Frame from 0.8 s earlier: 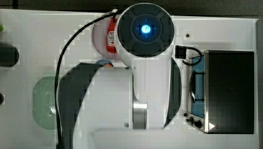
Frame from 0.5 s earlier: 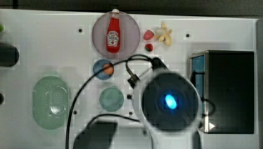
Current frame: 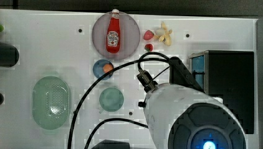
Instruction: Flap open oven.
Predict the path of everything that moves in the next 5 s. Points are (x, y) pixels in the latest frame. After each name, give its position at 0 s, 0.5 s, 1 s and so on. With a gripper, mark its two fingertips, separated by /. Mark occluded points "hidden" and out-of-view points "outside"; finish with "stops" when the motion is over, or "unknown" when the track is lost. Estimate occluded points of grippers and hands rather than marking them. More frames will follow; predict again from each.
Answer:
blue oven door with black handle: (198, 86) (198, 86) (198, 86) (198, 86) (198, 86) (198, 86) (198, 86) (197, 86) (188, 85) (180, 85) (176, 85)
gripper: (164, 107)/(147, 83) (156, 98)/(151, 90) (169, 98)/(162, 92) (204, 92)/(196, 90) (211, 94)/(204, 93) (204, 92)/(198, 91) (204, 90)/(198, 89) (200, 88)/(193, 88) (187, 86)/(181, 87) (171, 85)/(165, 85) (159, 89)/(154, 90)

